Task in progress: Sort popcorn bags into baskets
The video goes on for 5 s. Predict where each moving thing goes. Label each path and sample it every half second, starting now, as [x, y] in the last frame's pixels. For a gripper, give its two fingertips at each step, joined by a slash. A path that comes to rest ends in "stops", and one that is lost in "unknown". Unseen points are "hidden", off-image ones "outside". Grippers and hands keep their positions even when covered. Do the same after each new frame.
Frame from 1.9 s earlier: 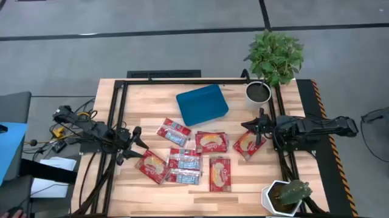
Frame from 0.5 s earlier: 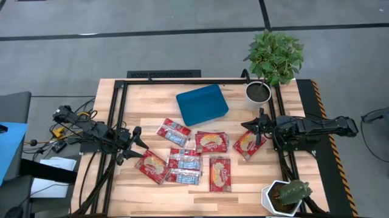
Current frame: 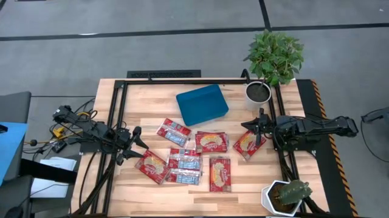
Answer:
robot's left gripper: [149, 149]/[144, 157] [149, 149]/[144, 157] [149, 149]/[144, 157] [150, 126]/[150, 132] [149, 122]/[149, 124] [147, 120]/[146, 122] [138, 113]/[140, 117] [143, 121]/[144, 127] [149, 124]/[151, 131] [155, 121]/[159, 127] [165, 122]/[167, 129]
robot's right gripper: [241, 125]/[241, 124] [241, 125]/[241, 124] [241, 125]/[241, 124] [241, 125]/[241, 124] [241, 123]/[241, 122] [242, 120]/[242, 120] [243, 118]/[243, 115] [246, 110]/[247, 105] [240, 109]/[244, 102] [233, 116]/[238, 108] [230, 119]/[235, 111]

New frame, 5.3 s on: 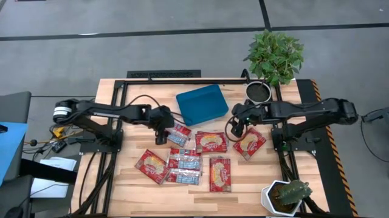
red and blue popcorn bag: [174, 133] [179, 132] [175, 134] [169, 136] [166, 137] [172, 138] [172, 139] [172, 128] [174, 113] [167, 120] [159, 123]
robot's left gripper: [171, 126]/[171, 133] [174, 132]/[173, 139] [167, 141]/[167, 141] [166, 131]/[166, 131] [165, 136]/[165, 140] [168, 134]/[167, 144] [167, 143]/[167, 144] [169, 129]/[169, 129] [179, 102]/[179, 102] [185, 100]/[185, 100] [146, 113]/[149, 119]
robot's right gripper: [228, 123]/[233, 115] [227, 127]/[231, 119] [227, 130]/[230, 122] [227, 130]/[230, 122] stops

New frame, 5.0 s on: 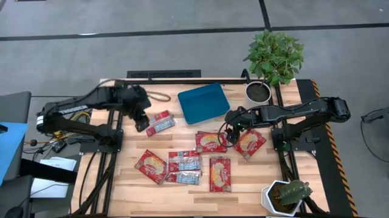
red and blue popcorn bag: [159, 123] [159, 123] [163, 121] [166, 123] [168, 126] [171, 130] [171, 131] [173, 131] [177, 134] [175, 135] [179, 117]
robot's left gripper: [146, 113]/[149, 119] [156, 115]/[160, 125] [154, 124]/[158, 131] [158, 131]/[158, 131] [166, 116]/[166, 116] [164, 119]/[166, 121] [159, 124]/[166, 128] [162, 128]/[168, 131] [167, 133]/[168, 134] [171, 132]/[171, 132] [173, 111]/[173, 111]

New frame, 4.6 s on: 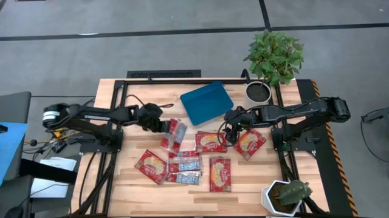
red and blue popcorn bag: [174, 136] [180, 113] [193, 107] [205, 102] [215, 97] [215, 101] stops
robot's left gripper: [170, 129]/[170, 129] [174, 108]/[174, 108] [184, 97]/[184, 97] [205, 95]/[205, 95] [209, 93]/[209, 93] [209, 96]/[212, 94] [217, 105]/[219, 104] [184, 122]/[186, 126] [165, 131]/[169, 135] [165, 135]/[169, 137] [171, 134]/[176, 136]
robot's right gripper: [222, 131]/[226, 123] [221, 129]/[225, 121] [223, 124]/[227, 115] [225, 120]/[229, 112] [226, 121]/[230, 112] [226, 121]/[230, 112] [231, 123]/[234, 114] [232, 135]/[236, 126] [232, 141]/[237, 134] [231, 142]/[236, 135] [222, 147]/[227, 140]

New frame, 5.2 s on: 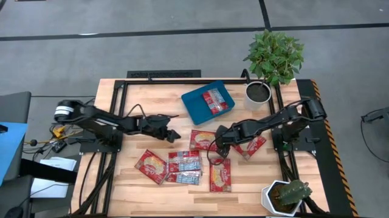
robot's left gripper: [177, 135]/[181, 137] [188, 138]/[192, 138] [188, 141]/[192, 141] [185, 142]/[189, 141] [180, 140]/[185, 140] [182, 137]/[187, 137] [184, 137]/[190, 137] [189, 138]/[194, 138] [190, 137]/[195, 137] [190, 138]/[195, 138] [192, 139]/[192, 139]

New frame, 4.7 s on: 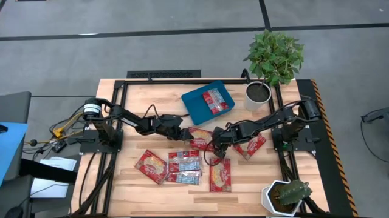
red popcorn bag: [202, 140] [201, 143] [199, 139] [197, 114] [195, 103] [195, 105] [198, 107] stops
robot's left gripper: [191, 138]/[194, 138] [192, 142]/[192, 142] [189, 139]/[189, 139] [188, 109]/[188, 109] [193, 94]/[193, 94] [191, 99]/[191, 100] [187, 93]/[190, 100] [182, 98]/[184, 103] [182, 124]/[186, 127] [183, 134]/[188, 136] [189, 138]/[195, 139]
robot's right gripper: [217, 145]/[219, 140] [218, 143]/[219, 139] [223, 136]/[225, 132] [223, 134]/[224, 131] [222, 134]/[224, 131] [222, 134]/[224, 131] [223, 134]/[224, 131] [223, 142]/[225, 139] [224, 149]/[226, 146] [220, 152]/[222, 149] [218, 150]/[220, 147]

